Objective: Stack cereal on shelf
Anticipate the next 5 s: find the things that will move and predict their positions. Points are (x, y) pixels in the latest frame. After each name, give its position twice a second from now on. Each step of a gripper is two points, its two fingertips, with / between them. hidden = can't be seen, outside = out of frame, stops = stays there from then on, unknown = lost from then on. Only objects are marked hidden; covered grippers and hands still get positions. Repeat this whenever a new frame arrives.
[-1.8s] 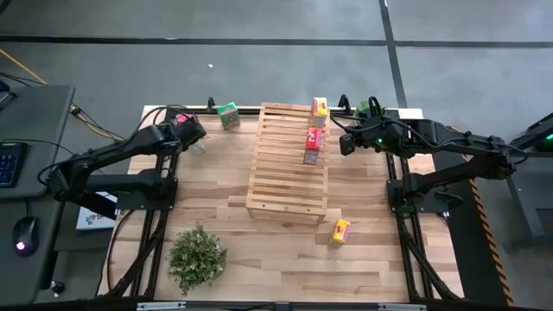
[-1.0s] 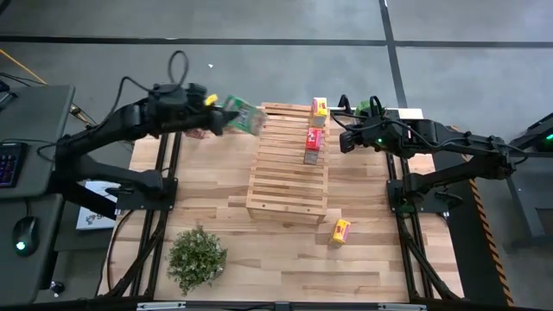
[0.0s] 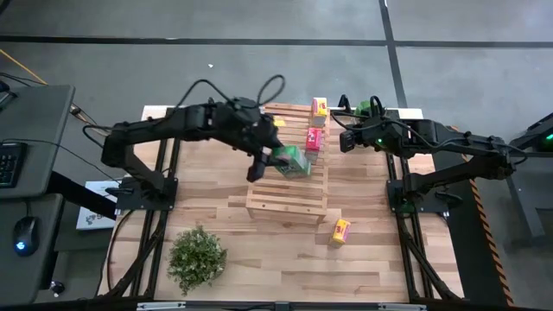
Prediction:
green cereal box: (292, 162) (302, 177) (307, 181) (308, 181) (308, 181) (308, 180) (308, 180) (308, 180) (308, 181) (310, 185) (308, 186)
robot's left gripper: (289, 154)/(288, 165) (302, 172)/(301, 182) (307, 170)/(305, 181) (309, 166)/(307, 183) (292, 141)/(291, 156) (275, 149)/(275, 150) (293, 160)/(293, 160) (304, 164)/(304, 164) (303, 174)/(303, 174) (302, 185)/(302, 185) (299, 175)/(299, 175)
robot's right gripper: (345, 127)/(345, 127) (345, 126)/(345, 126) (345, 126)/(345, 126) (345, 126)/(345, 126) (344, 126)/(344, 126) (335, 181)/(335, 181) (317, 193)/(317, 193) (317, 191)/(317, 191) (318, 189)/(318, 189) (318, 184)/(318, 184) (318, 183)/(318, 183)

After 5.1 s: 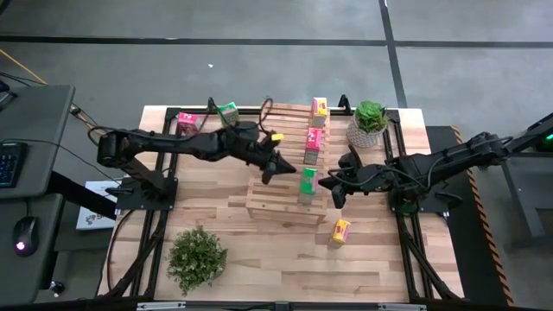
pink cereal box: (190, 125) (190, 125) (190, 125) (190, 125) (190, 125) (190, 125) (190, 125) (190, 125) (189, 125) (187, 120) (184, 114)
robot's left gripper: (296, 170)/(296, 170) (254, 122)/(254, 122) (225, 109)/(225, 109) (209, 115)/(214, 121) (181, 114)/(190, 129) (187, 111)/(189, 127) (187, 111)/(187, 127) (187, 117)/(188, 131) (187, 116)/(188, 130) (188, 118)/(188, 127) (180, 111)/(181, 119)
robot's right gripper: (319, 183)/(319, 183) (340, 151)/(340, 151) (346, 122)/(346, 122) (344, 116)/(347, 113) (339, 124)/(343, 120) (338, 128)/(342, 123) stops

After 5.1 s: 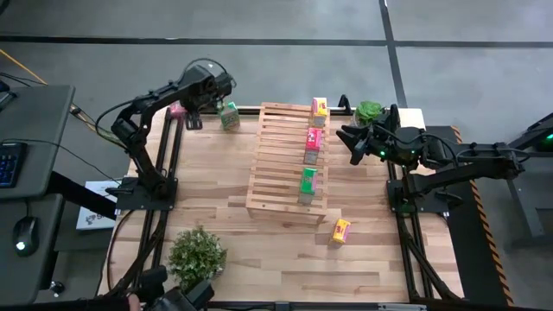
pink cereal box: (183, 112) (218, 90) (261, 115) (272, 150) (276, 150) (272, 146) (251, 148) (252, 155) (248, 163) (230, 171) (213, 178)
robot's left gripper: (181, 104)/(182, 113) (212, 75)/(216, 85) (250, 115)/(251, 126) (262, 140)/(262, 151) (261, 139)/(261, 150) (257, 137)/(258, 147) (231, 137)/(233, 146) (234, 148)/(235, 158) (242, 147)/(242, 158) (245, 144)/(245, 159) (241, 141)/(243, 157)

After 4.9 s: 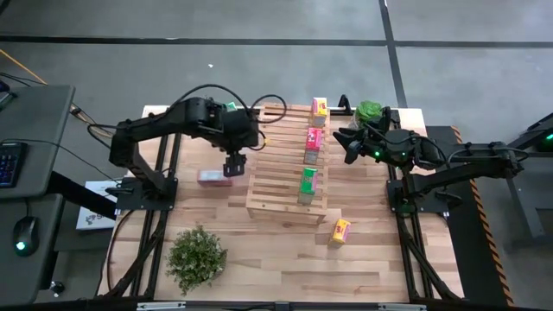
pink cereal box: (215, 178) (203, 178) (203, 178) (203, 178) (203, 178) (203, 178) (203, 178) (209, 148) (216, 117) (251, 129) (275, 139)
robot's left gripper: (244, 143)/(245, 159) (216, 148)/(219, 162) (199, 166)/(198, 180) (203, 167)/(201, 180) (203, 168)/(200, 181) (200, 171)/(197, 184) (199, 173)/(197, 183) (198, 164)/(196, 173) (217, 117)/(222, 124) (267, 138)/(270, 147) (279, 138)/(284, 145)

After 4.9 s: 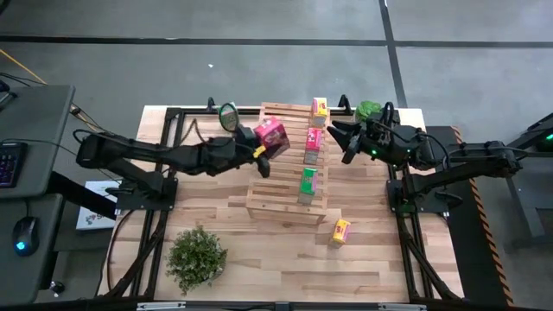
pink cereal box: (272, 137) (288, 143) (290, 147) (291, 148) stops
robot's left gripper: (275, 137)/(281, 143) (288, 142)/(294, 149) (290, 146)/(297, 155) (292, 146)/(300, 158) (286, 133)/(295, 145) (256, 120)/(263, 130) (277, 144)/(277, 144) (282, 153)/(282, 153) stops

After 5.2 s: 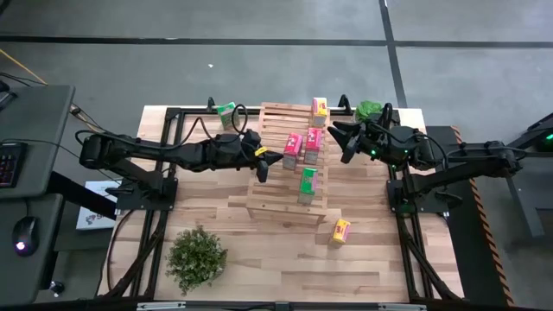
robot's left gripper: (283, 156)/(283, 156) (284, 160)/(284, 160) (285, 174)/(285, 174) (292, 170)/(292, 170) (294, 167)/(294, 167) (295, 165)/(295, 165) (296, 160)/(296, 160) (276, 148)/(276, 148) (284, 154)/(284, 154) (285, 160)/(285, 160) (287, 155)/(287, 155)

